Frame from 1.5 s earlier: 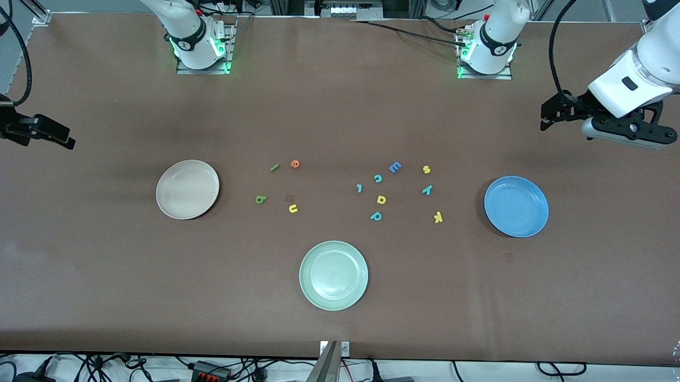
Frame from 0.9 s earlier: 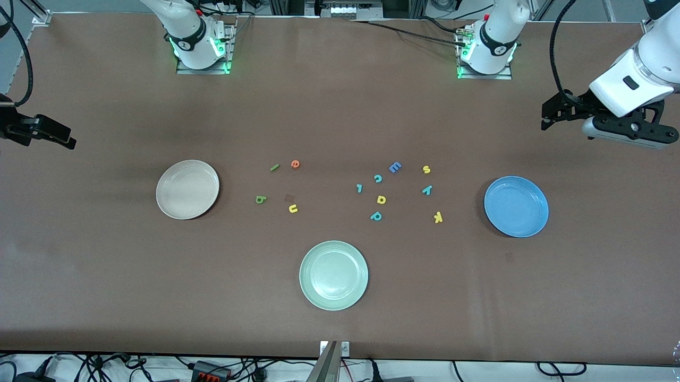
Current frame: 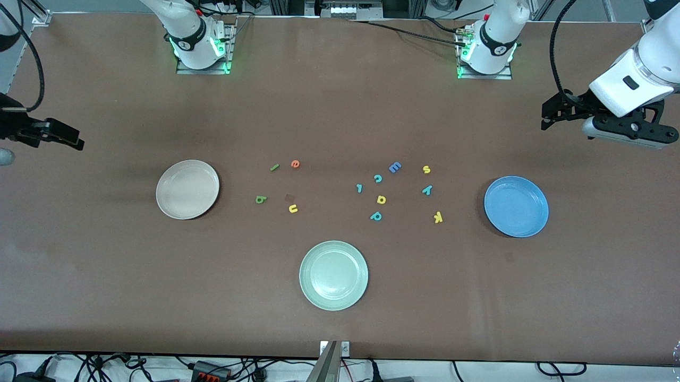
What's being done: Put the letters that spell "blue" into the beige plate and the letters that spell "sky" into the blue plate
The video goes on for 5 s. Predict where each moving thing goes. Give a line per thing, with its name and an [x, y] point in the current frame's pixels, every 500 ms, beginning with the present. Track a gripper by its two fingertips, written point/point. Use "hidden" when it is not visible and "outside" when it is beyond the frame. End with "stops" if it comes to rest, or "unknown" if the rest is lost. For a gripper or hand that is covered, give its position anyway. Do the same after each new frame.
robot's left gripper: [544, 127]/[586, 135] [544, 127]/[586, 135] [544, 127]/[586, 135] [537, 127]/[578, 136] [515, 165]/[554, 173] [474, 204]/[509, 207] [442, 210]/[472, 210] [431, 214]/[456, 214] [428, 218]/[449, 218] [434, 219]/[444, 219] [436, 221]/[444, 221]
robot's right gripper: [41, 144]/[81, 147] [114, 170]/[151, 166] [178, 187]/[211, 179] [209, 193]/[239, 185] [229, 197]/[257, 190] [245, 196]/[271, 191] [250, 199]/[273, 196] [254, 200]/[273, 198] [254, 200]/[271, 198] [256, 200]/[267, 199] [233, 207]/[245, 207]

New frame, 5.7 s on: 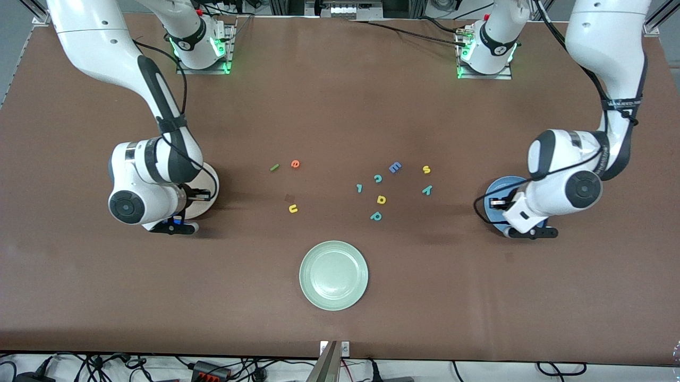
green letter l: [274, 168] [274, 168] [274, 168] hidden hidden hidden hidden hidden hidden hidden [184, 189]
robot's left gripper: [495, 206]/[503, 206] [497, 207]/[511, 208] [458, 186]/[485, 194] [427, 178]/[452, 190] [424, 180]/[446, 192] [422, 183]/[442, 195] [419, 182]/[435, 194] [423, 187]/[431, 192] [423, 189]/[429, 194] [440, 197]/[447, 201] [497, 197]/[504, 200]
robot's right gripper: [193, 192]/[204, 193] [186, 191]/[206, 193] [223, 181]/[251, 190] [248, 167]/[271, 182] [265, 158]/[283, 176] [267, 162]/[279, 177] [271, 167]/[277, 174] [273, 170]/[275, 172] [242, 179]/[244, 180] [192, 187]/[195, 188] [178, 189]/[184, 191]

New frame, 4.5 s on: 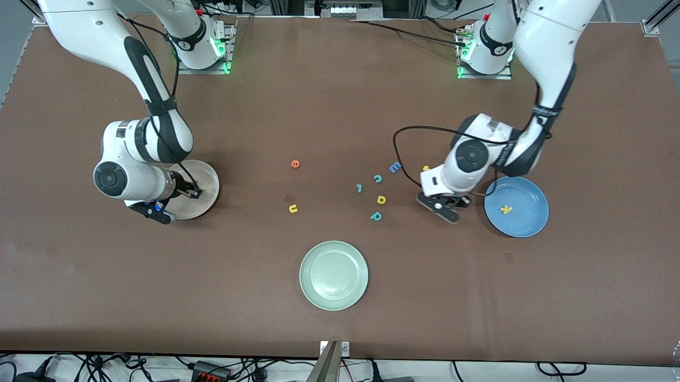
orange letter e: [295, 163] [295, 163] [295, 163] hidden hidden [295, 163] [295, 164] [295, 167] hidden [202, 180] hidden
robot's left gripper: [441, 197]/[447, 201] [497, 197]/[505, 200] [502, 186]/[516, 192] [456, 169]/[482, 182] [423, 164]/[450, 167] [419, 165]/[440, 166] [418, 168]/[434, 168] [425, 170]/[431, 170] [438, 173]/[445, 173] [474, 180]/[481, 180] [501, 187]/[515, 189]
robot's right gripper: [192, 187]/[195, 188] [178, 189]/[184, 191] [181, 188]/[206, 193] [240, 169]/[268, 171] [277, 162]/[302, 167] [287, 160]/[305, 165] [289, 160]/[304, 163] [292, 163]/[299, 165] [264, 176]/[271, 178] [194, 179]/[202, 181] [190, 176]/[205, 179]

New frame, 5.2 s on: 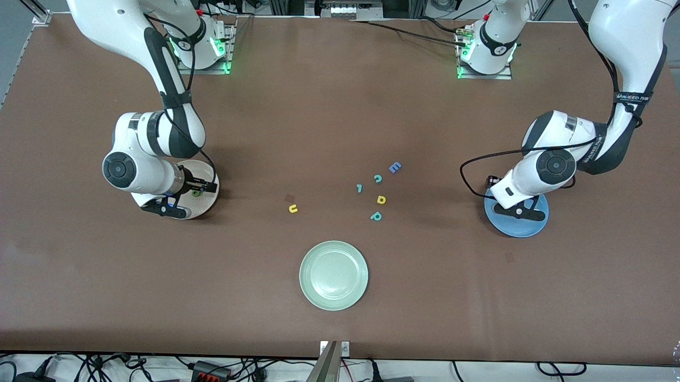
robot's left gripper: [494, 187]/[517, 191] [498, 186]/[532, 191] [521, 182]/[561, 186] [544, 161]/[587, 165] [570, 148]/[613, 150] [572, 144]/[614, 145] [569, 143]/[612, 145] stops
robot's right gripper: [188, 183]/[213, 188] [237, 204]/[266, 202] [265, 214]/[293, 205] [282, 214]/[305, 204] [288, 213]/[304, 206] [287, 214]/[303, 207] [289, 213]/[296, 210] [274, 217]/[282, 214] [209, 203]/[218, 202] [180, 182]/[188, 180] [169, 184]/[192, 179]

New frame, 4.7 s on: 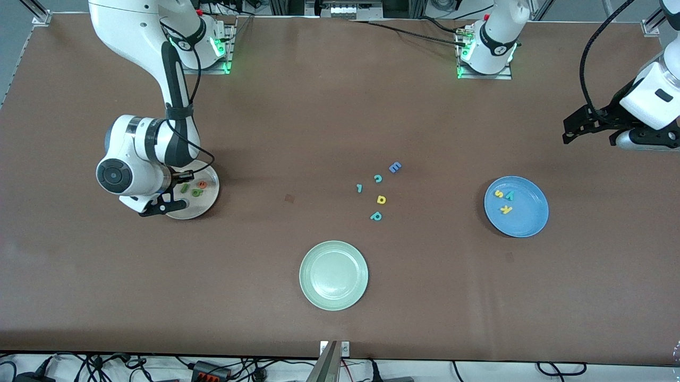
robot's right gripper: [175, 181]/[186, 179] [158, 188]/[188, 184] [123, 189]/[160, 187] [110, 194]/[147, 194] [71, 189]/[111, 191] [18, 171]/[61, 175] [20, 165]/[62, 168] [35, 150]/[76, 153] [40, 137]/[82, 139] stops

